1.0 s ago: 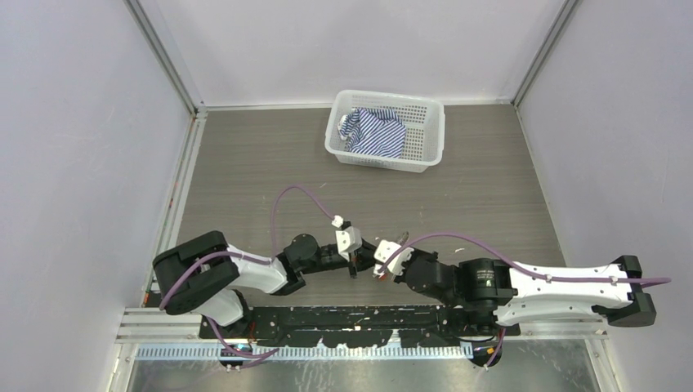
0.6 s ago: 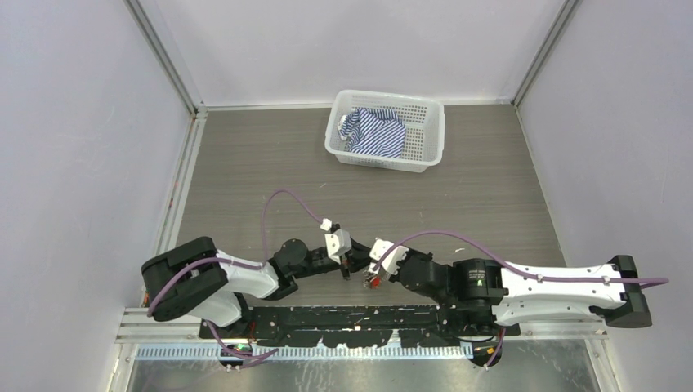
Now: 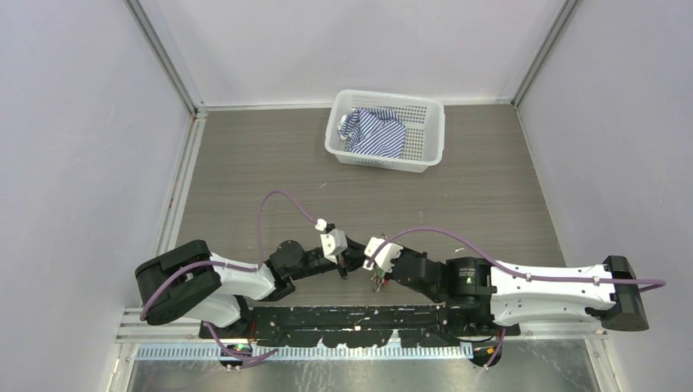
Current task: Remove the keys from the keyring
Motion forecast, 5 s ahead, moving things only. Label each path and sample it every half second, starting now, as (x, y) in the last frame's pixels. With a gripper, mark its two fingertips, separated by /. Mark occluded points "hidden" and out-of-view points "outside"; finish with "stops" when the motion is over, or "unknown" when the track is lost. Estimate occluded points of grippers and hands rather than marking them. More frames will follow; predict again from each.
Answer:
large metal keyring disc with keys: (375, 261) (373, 260) (370, 257) (365, 245) (360, 234) (355, 219) (362, 214) (348, 233) (342, 235) stops
robot's left gripper: (380, 249)/(380, 250) (379, 246)/(379, 247) (377, 241)/(378, 242) (368, 230)/(368, 231) (359, 222)/(360, 222) (347, 196)/(347, 196) (351, 200)/(352, 200) (327, 241)/(329, 241) (309, 223)/(335, 229) (307, 206)/(340, 213) (296, 195)/(331, 199)
robot's right gripper: (394, 253)/(394, 253) (388, 253)/(388, 253) (380, 249)/(380, 249) (381, 242)/(381, 242) (395, 224)/(395, 224) (410, 213)/(411, 213) (420, 214)/(421, 214) (420, 227)/(421, 227) (424, 226)/(432, 229) (414, 205)/(444, 216) (421, 178)/(452, 188)

